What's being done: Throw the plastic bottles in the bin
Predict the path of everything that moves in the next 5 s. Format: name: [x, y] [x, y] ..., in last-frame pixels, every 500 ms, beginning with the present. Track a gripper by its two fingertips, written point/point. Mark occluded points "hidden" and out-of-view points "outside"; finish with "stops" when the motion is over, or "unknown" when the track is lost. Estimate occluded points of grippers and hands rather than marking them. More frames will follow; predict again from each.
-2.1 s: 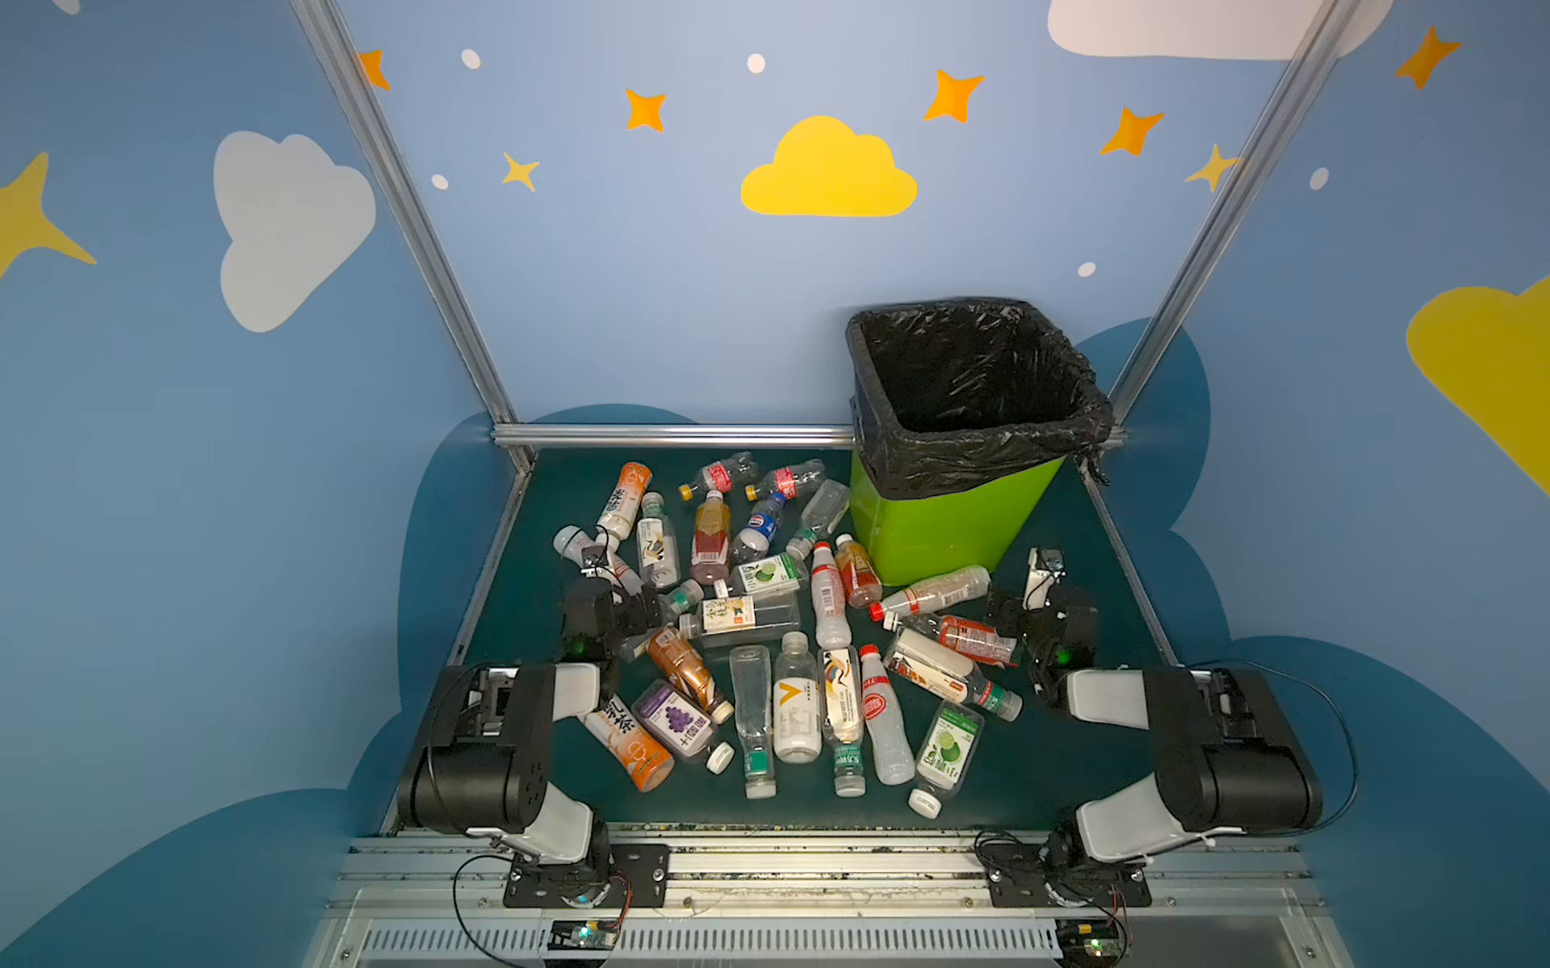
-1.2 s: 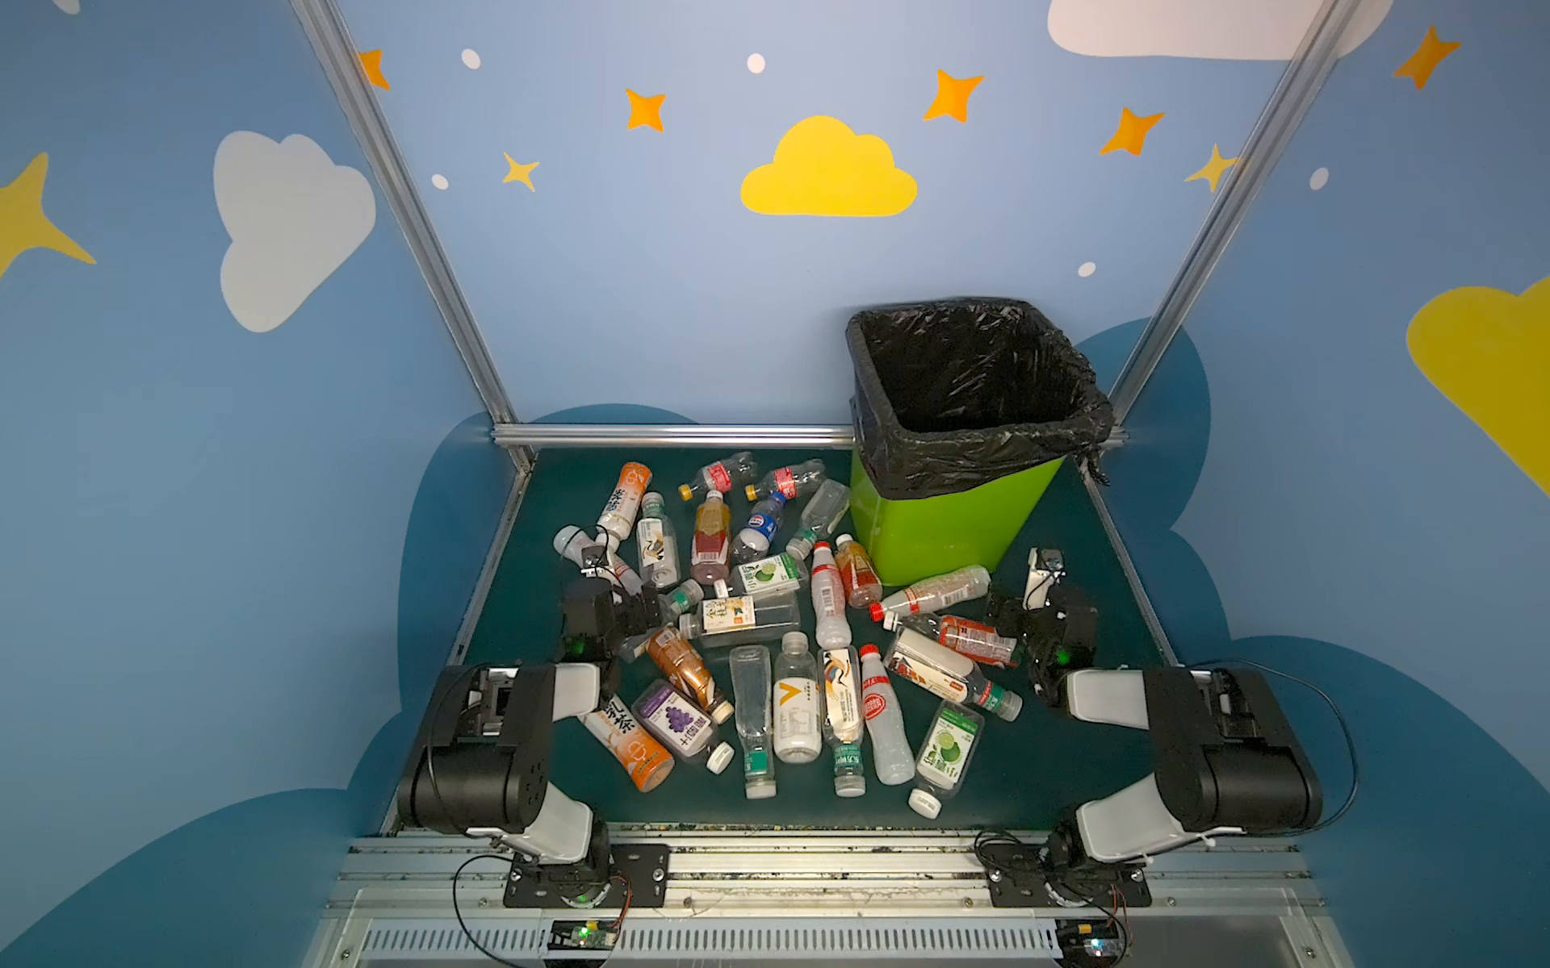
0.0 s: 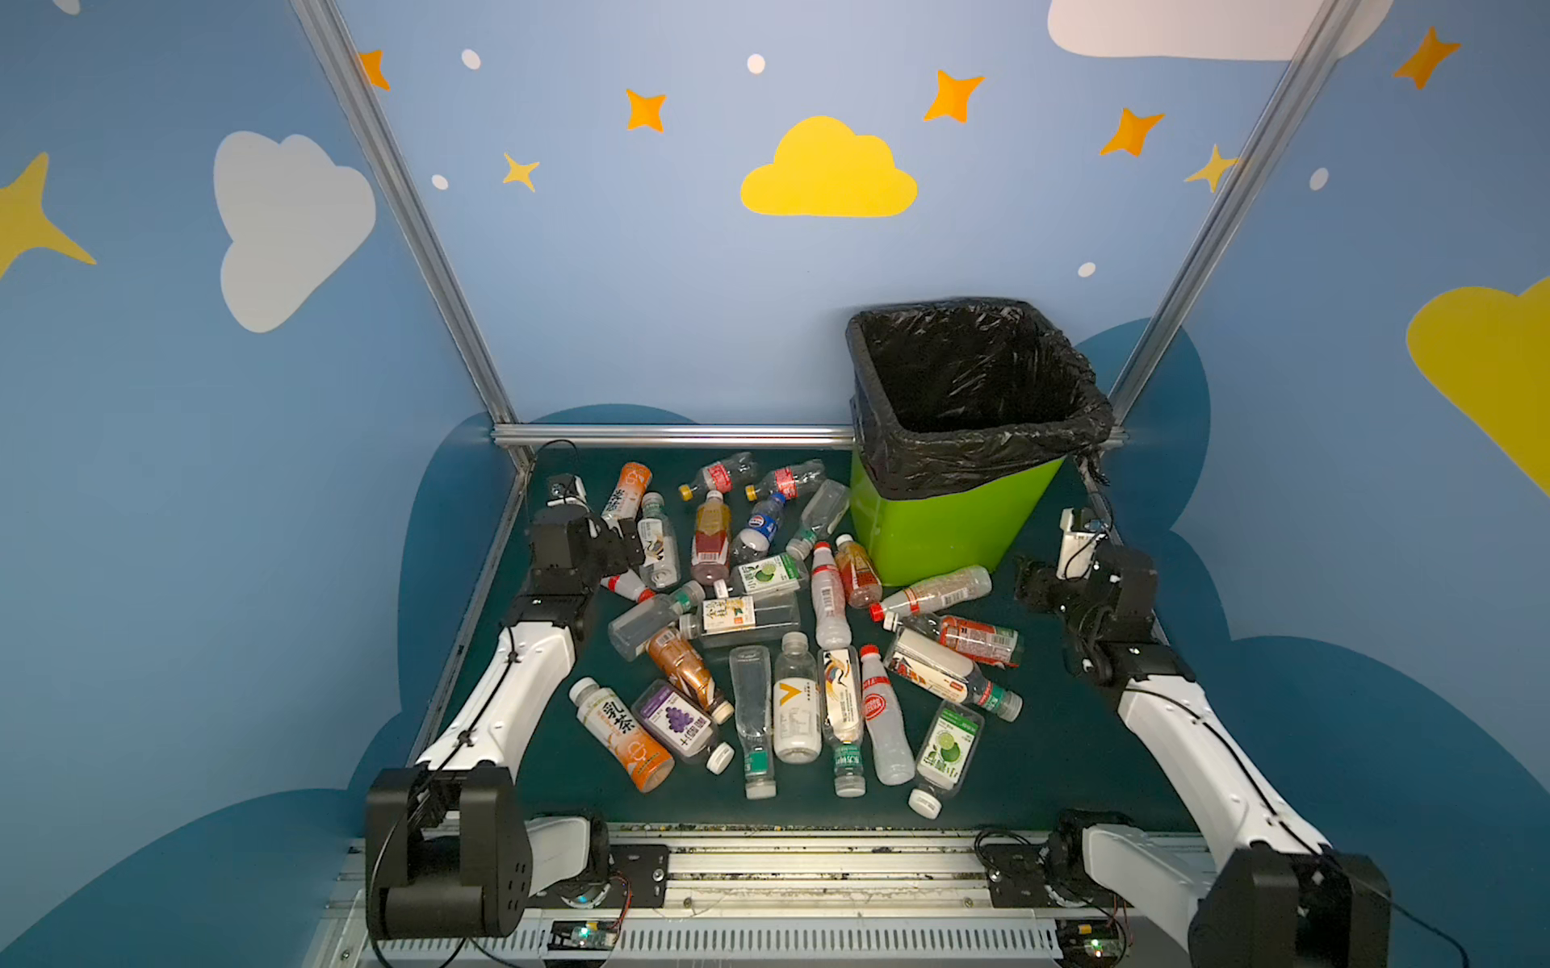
white bottle with red cap: [884, 716] [884, 716] [884, 716] [884, 716] [884, 716] [884, 716] [879, 704] [886, 384] hidden hidden hidden
robot's left gripper: [568, 533]/[629, 519] [596, 578]/[642, 554] [615, 625]/[658, 594] [615, 647]/[658, 614] [617, 662]/[661, 629] [624, 656]/[669, 625] [626, 651]/[673, 623] [634, 622]/[680, 593] [643, 639]/[682, 616] [685, 694]/[717, 679] [707, 699]/[748, 684]
robot's right gripper: [1015, 555]/[1056, 558] [920, 607]/[958, 601] [887, 697]/[923, 691] [892, 707]/[928, 699] [876, 717]/[913, 711] [866, 721]/[902, 716] [863, 702]/[886, 698] [856, 398]/[889, 395] [948, 380]/[1013, 385] [1012, 518]/[1066, 517] [952, 676]/[998, 671]

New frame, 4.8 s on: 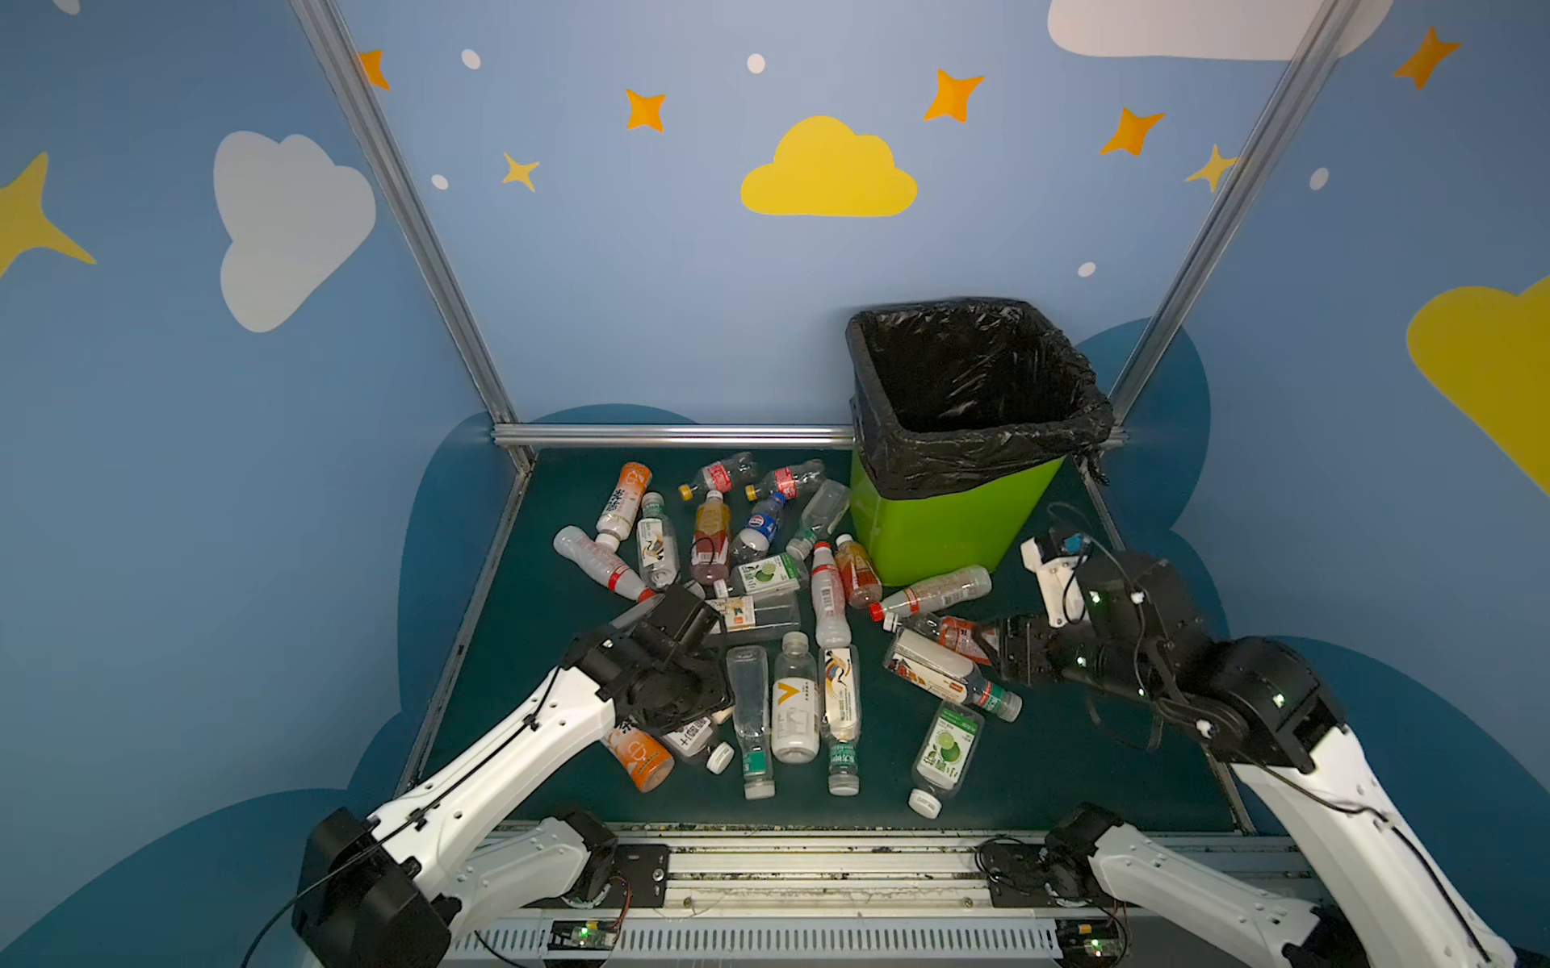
clear bottle with green band: [753, 719] [753, 719] [753, 719] [756, 697] [770, 404] hidden hidden hidden hidden hidden hidden
robot's left gripper: [696, 709]/[735, 693] [711, 692]/[754, 678] [732, 689]/[774, 680] [742, 664]/[772, 659] [741, 367]/[773, 357] [860, 358]/[915, 349] [727, 368]/[797, 365] [659, 625]/[714, 611] [673, 665]/[728, 647] [677, 657]/[731, 638] [671, 651]/[725, 631]
robot's right gripper: [973, 631]/[1021, 625] [938, 714]/[985, 709] [933, 718]/[981, 713] [941, 713]/[990, 707] [916, 680]/[964, 671] [906, 641]/[955, 636] [906, 645]/[954, 642] [893, 697]/[943, 695] [954, 747]/[1014, 768] [930, 734]/[991, 758] [922, 735]/[979, 759]

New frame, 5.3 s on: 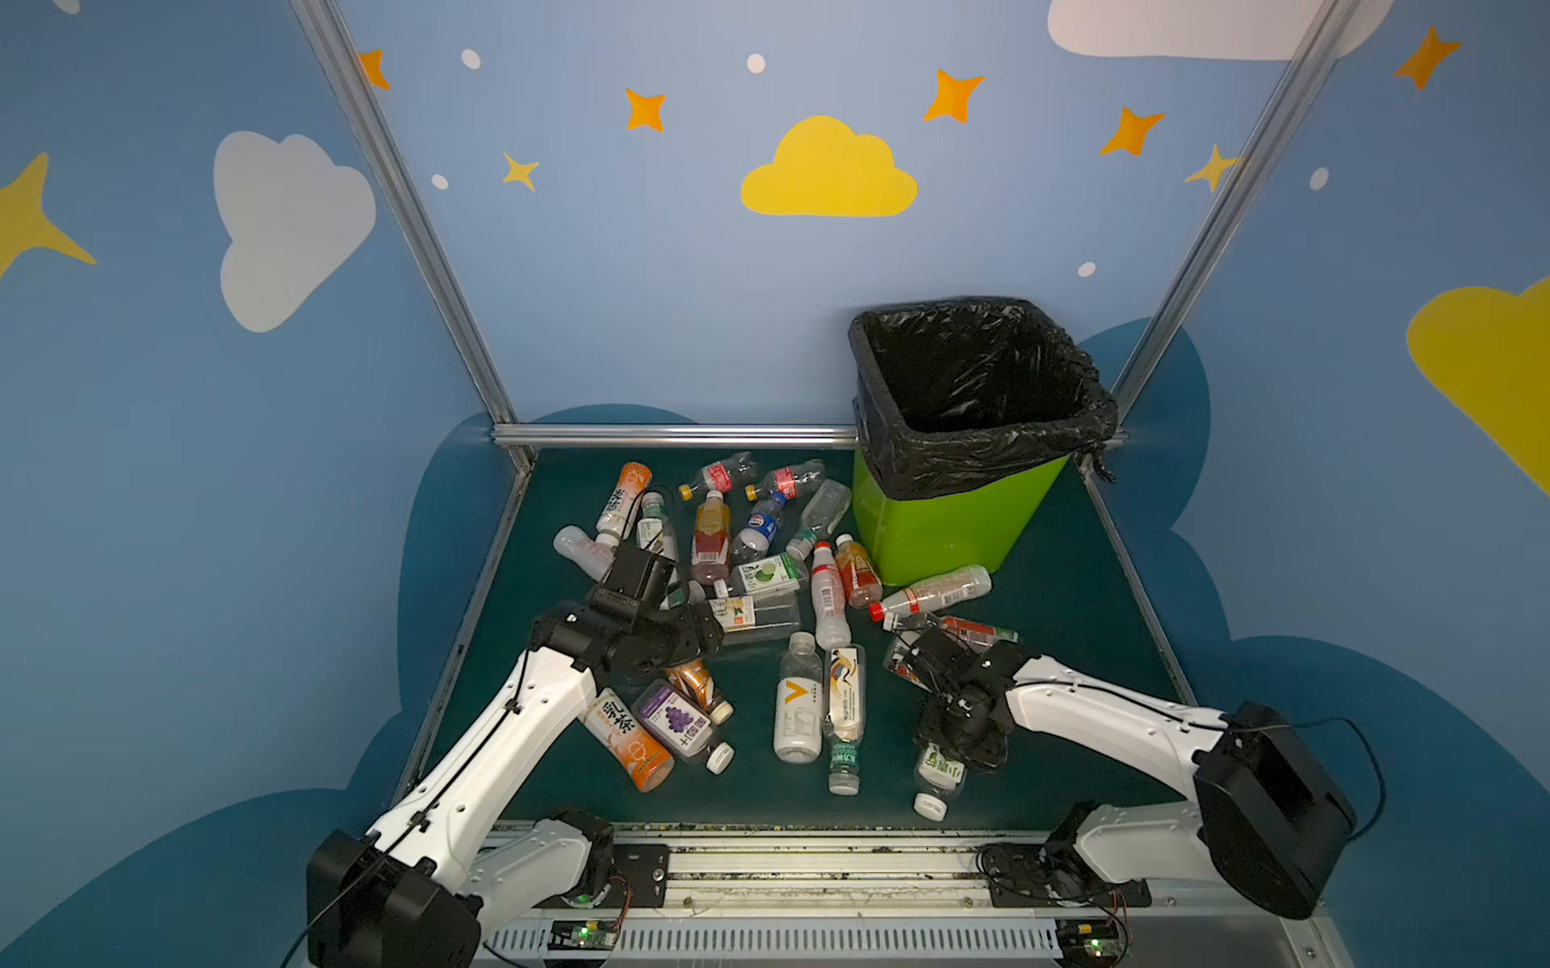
orange and white bottle: [622, 736] [622, 736] [622, 736] [622, 736] [622, 736] [622, 736] [623, 735] [625, 733] [630, 731] [630, 658] [773, 493]
robot's left gripper: [670, 650]/[723, 630] [674, 632]/[727, 613] [675, 628]/[728, 609] [678, 636]/[721, 620] [646, 683]/[688, 656] [602, 744]/[638, 708] [604, 741]/[633, 704] [609, 740]/[637, 704] [618, 735]/[637, 711] [613, 656]/[631, 634] [712, 452]/[728, 433]
robot's right gripper: [927, 743]/[966, 759] [918, 594]/[953, 609] [931, 325]/[987, 346] [1026, 415]/[1094, 420] [888, 618]/[934, 596] [831, 654]/[870, 631] [826, 659]/[863, 636] [825, 657]/[863, 636] [827, 656]/[867, 638] [860, 669]/[906, 661] [902, 675]/[951, 676]

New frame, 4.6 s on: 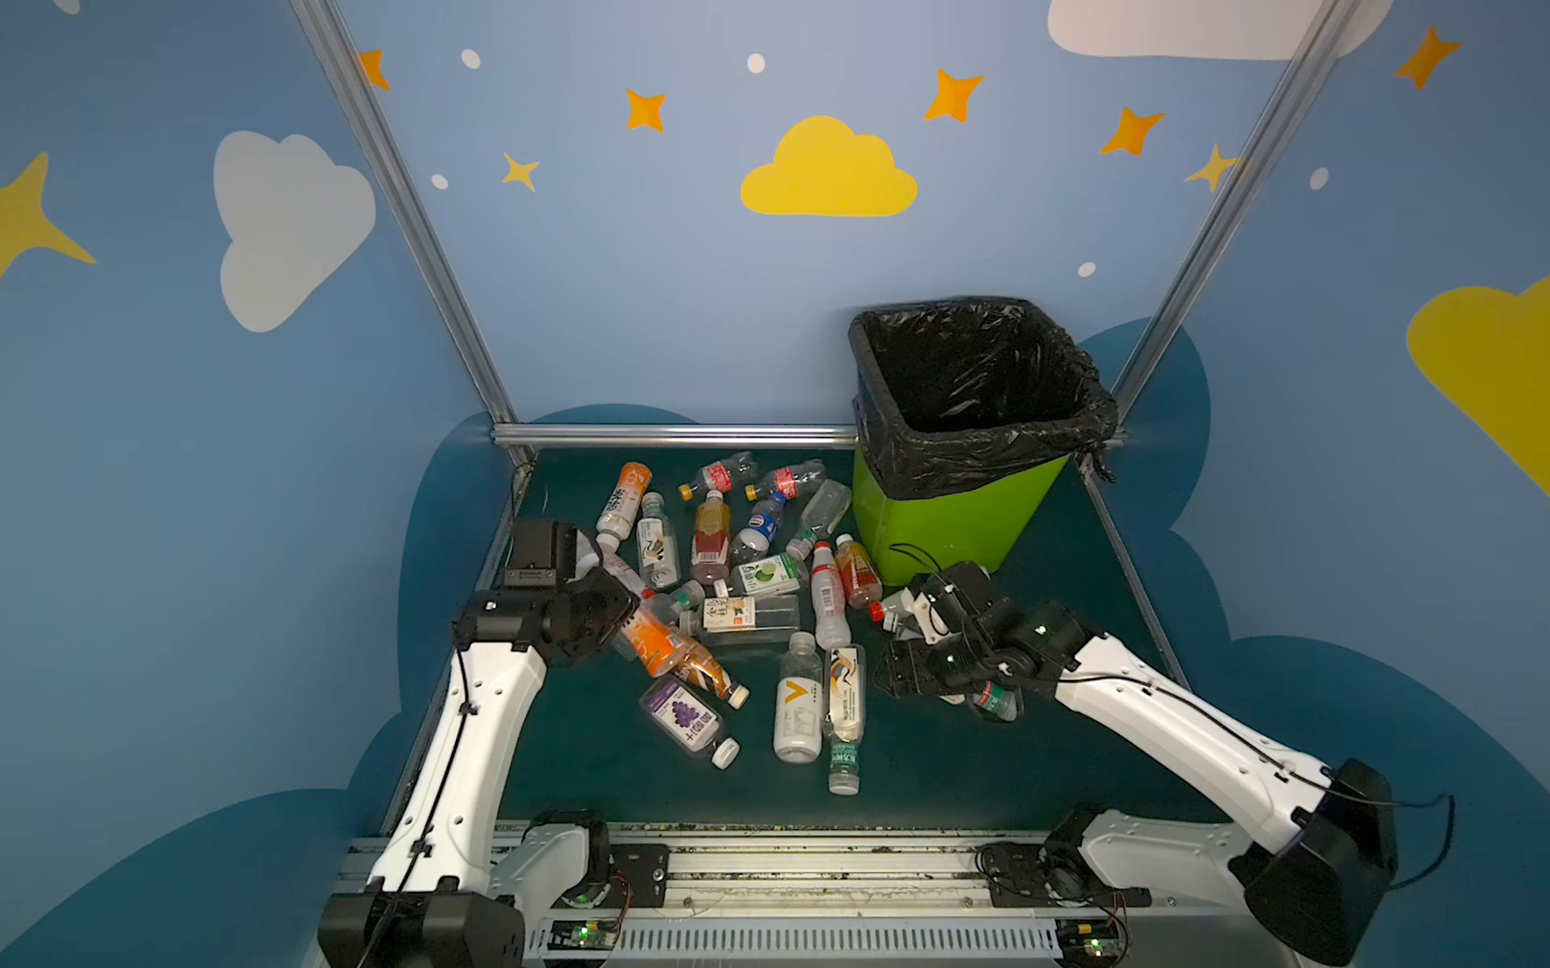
orange and white bottle: [627, 617] [826, 448] [932, 358] hidden hidden hidden hidden hidden hidden hidden hidden
bottle with white-yellow label and green band: [845, 716] [845, 716] [845, 716] [845, 716] [845, 716] [845, 716] [850, 717] [858, 709] [895, 463] hidden hidden
robot's left gripper: [621, 618]/[638, 596] [788, 360]/[805, 343] [830, 368]/[877, 342] [722, 497]/[782, 485] [690, 654]/[745, 628] [671, 654]/[726, 624] [660, 658]/[716, 628] [659, 662]/[714, 632] [665, 646]/[721, 618] [673, 633]/[729, 608] [712, 673]/[757, 656]
robot's right gripper: [878, 679]/[925, 675] [907, 671]/[956, 674] [910, 661]/[959, 665] [908, 672]/[957, 673] [852, 701]/[899, 700] [824, 690]/[873, 689] [829, 694]/[870, 693] [843, 695]/[872, 694] [816, 471]/[845, 469] [960, 351]/[1026, 359] [1014, 525]/[1073, 526]

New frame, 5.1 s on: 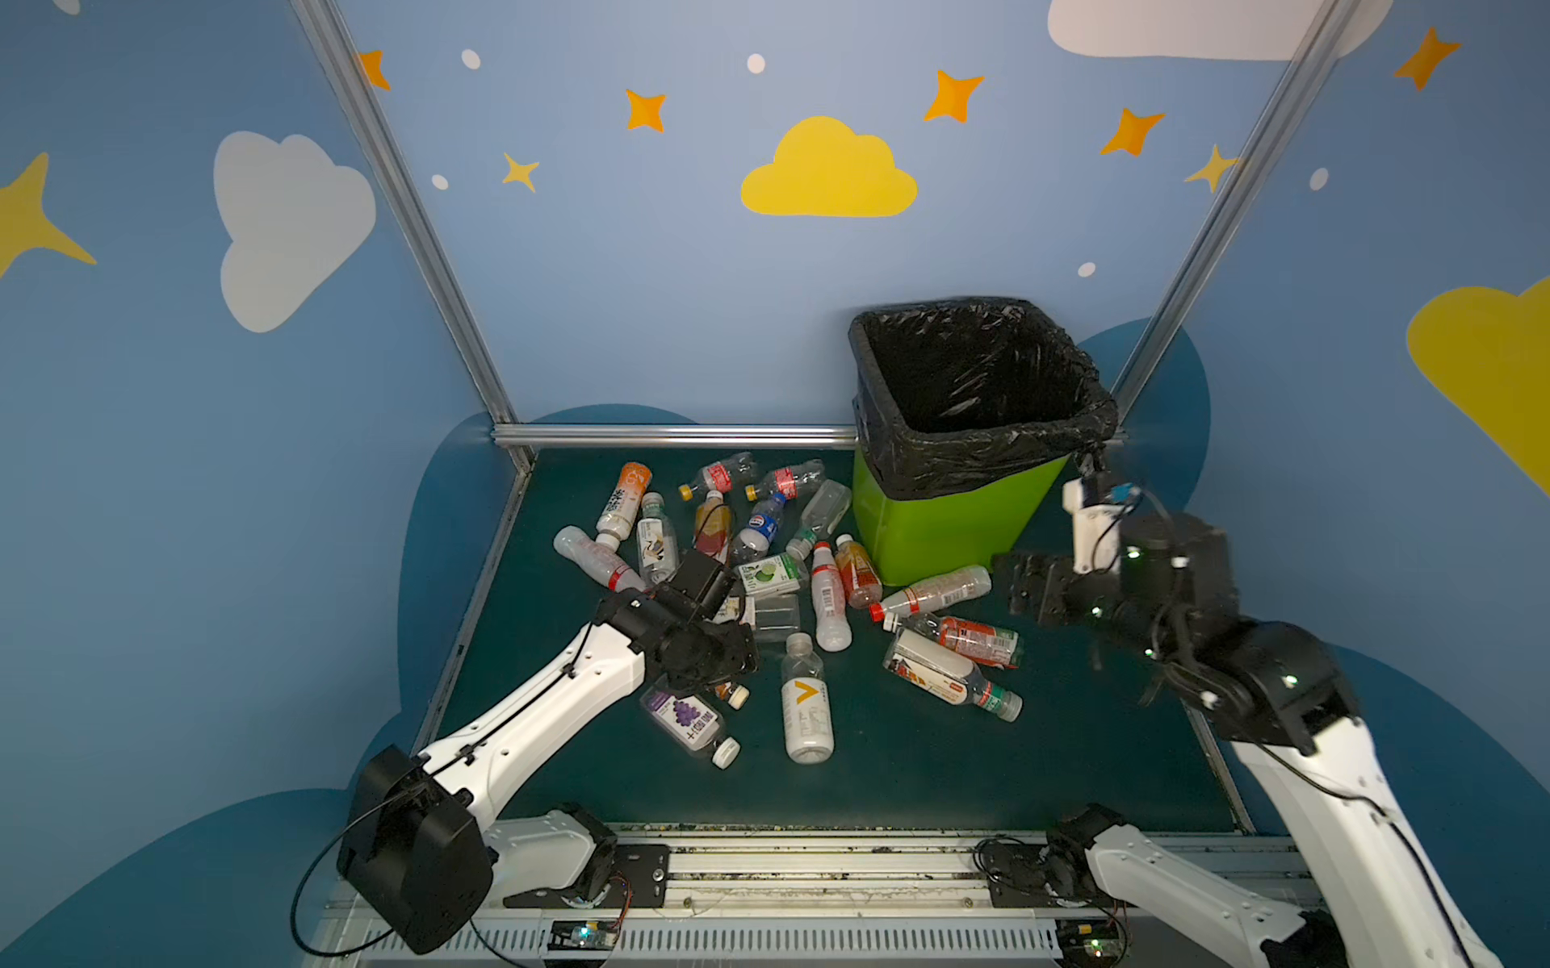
white bottle with yellow V: [806, 699] [806, 699] [808, 701] [808, 701] [778, 639] [903, 325] hidden hidden hidden hidden hidden
bottle with white-orange label and green band: [949, 675] [949, 675] [949, 675] [949, 675] [949, 675] [949, 675] [949, 675] [949, 675] [949, 675] [938, 678] [903, 686]
robot's left gripper: [716, 677]/[760, 661] [745, 700]/[796, 687] [782, 686]/[832, 680] [799, 693]/[835, 690] [765, 632]/[800, 621] [876, 313]/[920, 292] [814, 316]/[879, 304] [712, 551]/[773, 538] [692, 606]/[750, 588] [673, 602]/[730, 581] [664, 612]/[721, 590]
robot's right gripper: [993, 561]/[1048, 562] [939, 692]/[990, 699] [927, 689]/[977, 695] [924, 687]/[973, 694] [921, 688]/[971, 693] [898, 652]/[947, 655] [906, 633]/[955, 637] [922, 667]/[976, 662] [929, 672]/[985, 662] [915, 672]/[971, 665] [875, 681]/[928, 677]

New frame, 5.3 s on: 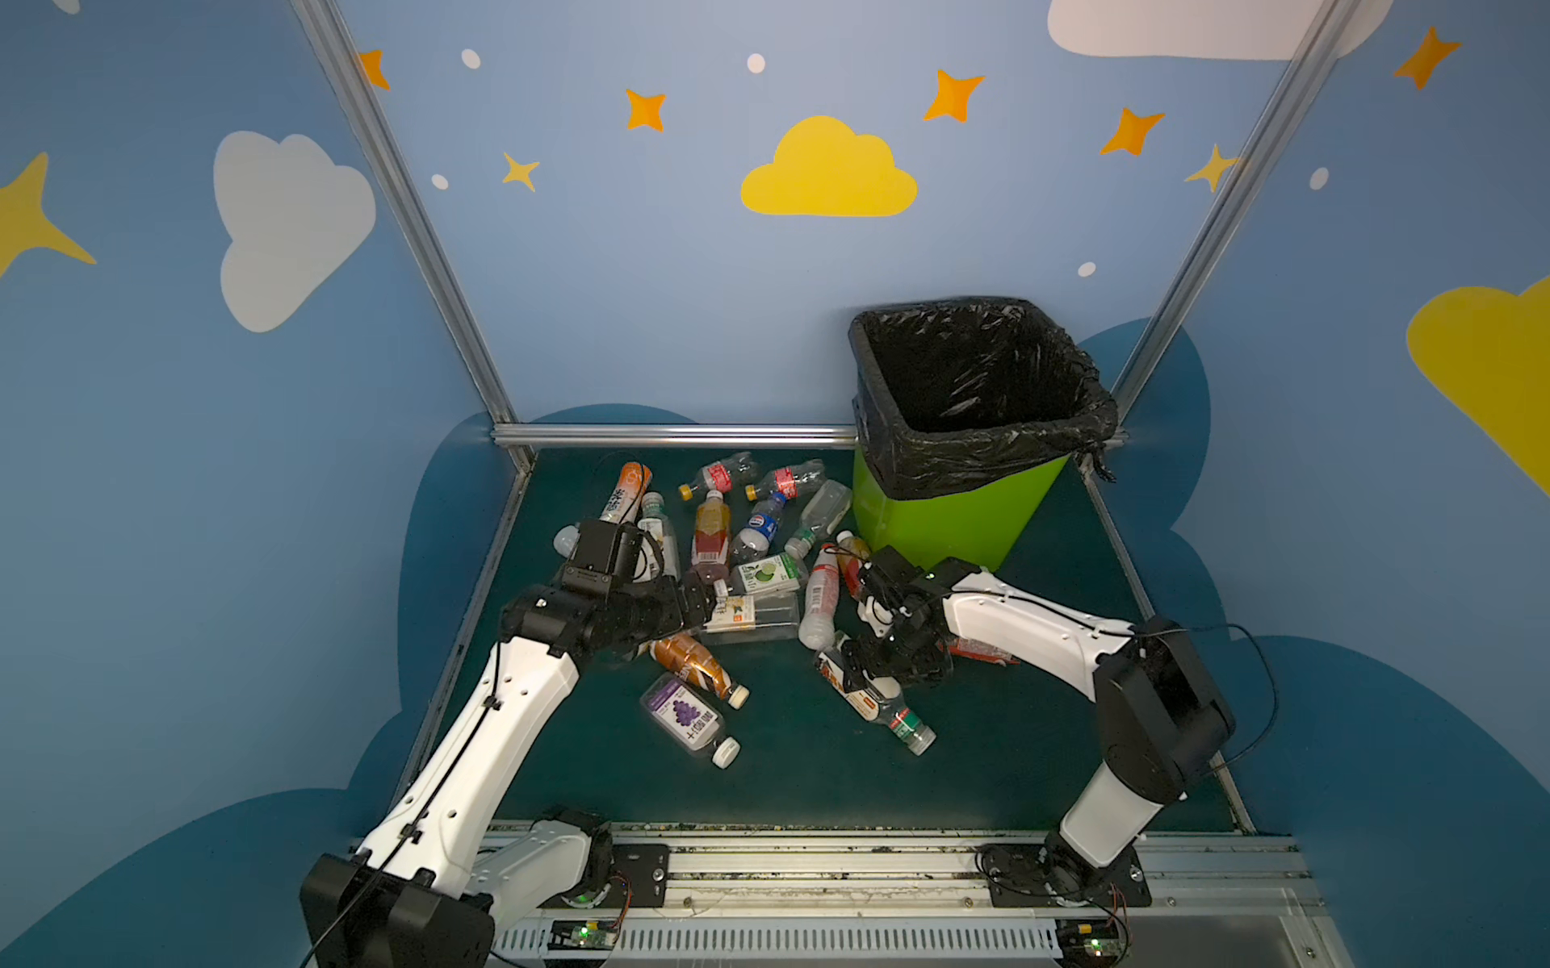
bottle with white-orange label and green band: [874, 692] [873, 698] [871, 699] [807, 637] [920, 339] hidden hidden hidden hidden hidden hidden
robot's left gripper: [657, 621]/[713, 598] [650, 637]/[706, 613] [645, 645]/[701, 620] [645, 645]/[701, 620] [652, 615]/[708, 590] [684, 616]/[735, 598] [760, 610]/[803, 600] [807, 589]/[848, 585] [808, 593]/[846, 592] [815, 601]/[845, 601] [801, 588]/[825, 585]
robot's right gripper: [847, 689]/[898, 684] [844, 694]/[895, 684] [851, 694]/[883, 685] [787, 655]/[809, 629] [866, 370]/[904, 349] [1007, 346]/[1084, 340] [1000, 576]/[1057, 580] [971, 642]/[1022, 652] stops

